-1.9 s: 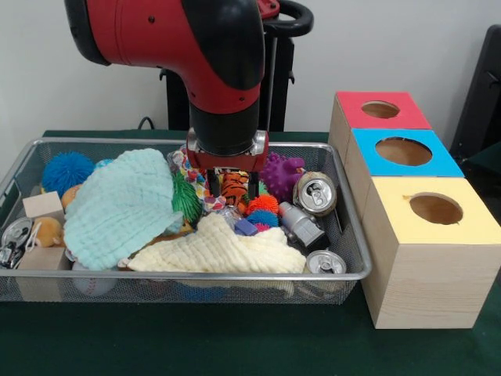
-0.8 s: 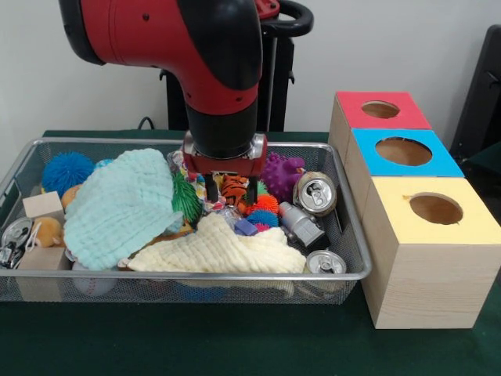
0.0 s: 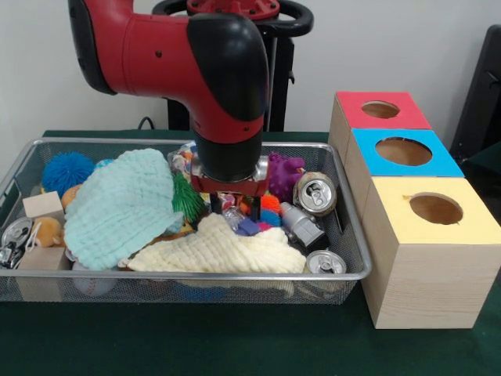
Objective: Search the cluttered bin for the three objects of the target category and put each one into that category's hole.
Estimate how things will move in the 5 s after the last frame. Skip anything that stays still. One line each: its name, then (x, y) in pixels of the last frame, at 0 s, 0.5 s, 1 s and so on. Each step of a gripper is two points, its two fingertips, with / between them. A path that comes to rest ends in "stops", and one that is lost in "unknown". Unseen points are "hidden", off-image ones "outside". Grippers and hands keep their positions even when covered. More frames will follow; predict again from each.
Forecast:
crushed clear plastic bottle: (233, 223) (235, 225) (233, 226) (233, 226) (234, 226) (235, 225) (238, 225) (240, 225) (245, 224) (270, 212) (288, 197)
gripper: (245, 218)/(217, 216) (247, 226)/(219, 225) (239, 231)/(211, 230) (239, 233)/(211, 231) (242, 232)/(215, 230) (244, 230)/(216, 228) (240, 230)/(222, 229) (237, 230)/(225, 229) (239, 229)/(227, 228) (250, 213)/(248, 213) (268, 189)/(268, 189)

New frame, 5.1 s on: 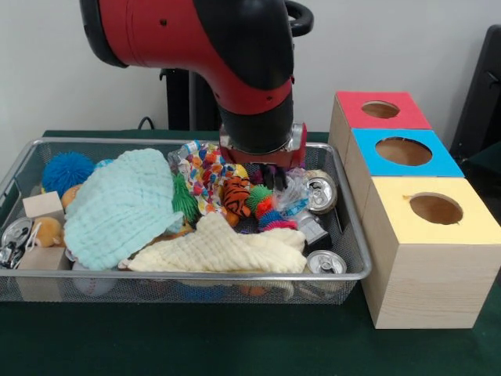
crushed clear plastic bottle: (291, 193) (321, 189) (352, 183) (366, 176) (368, 171) (387, 153) (414, 137) (448, 124) (449, 125) (419, 122) (412, 132)
gripper: (272, 188)/(272, 188) (302, 182)/(302, 182) (334, 175)/(334, 175) (343, 169)/(343, 169) (344, 162)/(344, 162) (363, 145)/(363, 145) (391, 128)/(391, 128) (427, 116)/(427, 116) (425, 117)/(425, 117) (396, 113)/(396, 113) (391, 125)/(391, 125)

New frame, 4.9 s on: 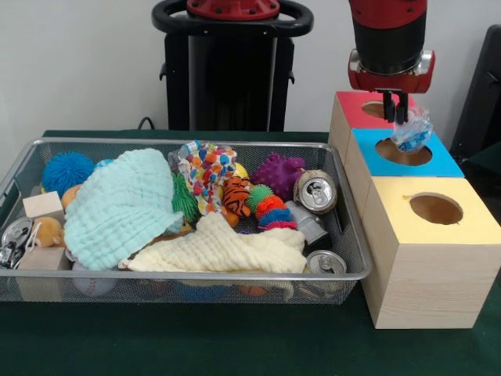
crushed clear plastic bottle: (412, 129) (412, 142) (412, 149) (406, 160) hidden hidden hidden hidden hidden hidden hidden
gripper: (391, 122)/(391, 122) (392, 136)/(392, 136) (391, 144)/(391, 144) (391, 146)/(388, 146) (396, 146)/(388, 145) (392, 144)/(392, 144) (387, 131)/(387, 131) (361, 123)/(361, 123) (300, 141)/(300, 141) (251, 168)/(251, 168) (220, 190)/(220, 190)

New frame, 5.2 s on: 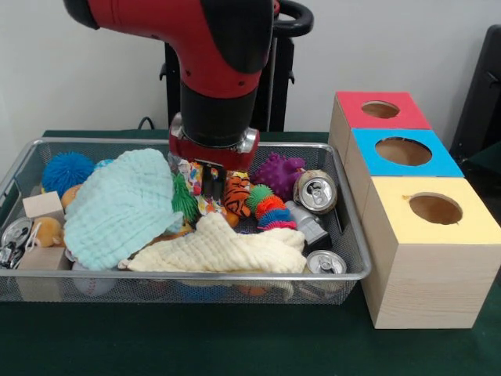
light blue cloth: (121, 208) (121, 208) (121, 208) (121, 208) (121, 208) (121, 208) (121, 208) (121, 208) (122, 208) (128, 211) (137, 214)
gripper: (208, 196)/(208, 196) (127, 177)/(127, 177) (22, 145)/(22, 145) (32, 139)/(32, 139) (71, 148)/(71, 148) (93, 153)/(93, 153) (130, 160)/(104, 155) (138, 161)/(111, 156) (145, 177)/(119, 172) (157, 199)/(131, 195) (182, 209)/(157, 205)

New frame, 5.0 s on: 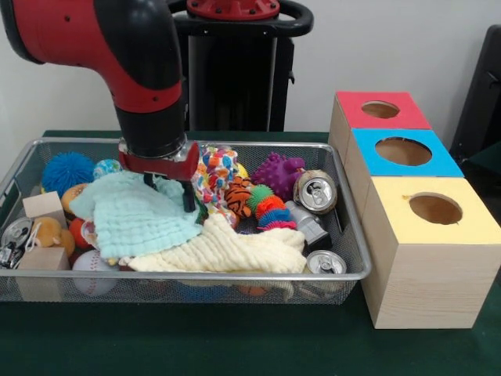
light blue cloth: (136, 214) (140, 215) (141, 215) (157, 211) (196, 205) (222, 204) (234, 204) (233, 208) (231, 211) (227, 207) (232, 204)
pale yellow cloth: (221, 251) (221, 251) (221, 251) (222, 252) (227, 252) (234, 252) (240, 252) (239, 252) (237, 252) stops
colorful polka-dot cloth: (212, 183) (215, 184) (215, 184) (221, 187) (227, 190) (239, 192) hidden (256, 194) (256, 195) (263, 191) (266, 180)
gripper: (179, 208)/(153, 203) (174, 210)/(174, 210) (174, 210)/(174, 210) (193, 199)/(193, 199) (239, 191)/(239, 191) (278, 192)/(278, 192) (289, 192)/(289, 192) (296, 200)/(274, 196) (297, 208)/(268, 203) (280, 204)/(251, 199) (238, 187)/(209, 180)

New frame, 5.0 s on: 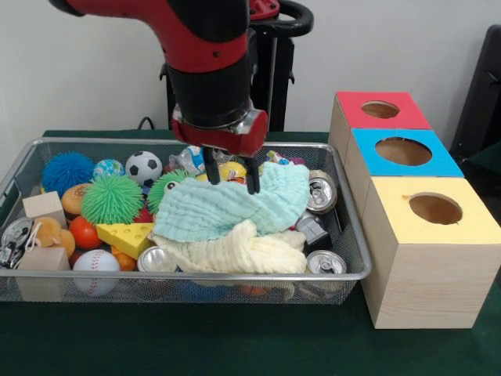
gripper: (234, 184)/(205, 177) (230, 171)/(201, 164) (214, 164)/(188, 157) (174, 162)/(152, 154) (183, 136)/(162, 128) (211, 119)/(190, 112) (210, 137)/(190, 131) stops

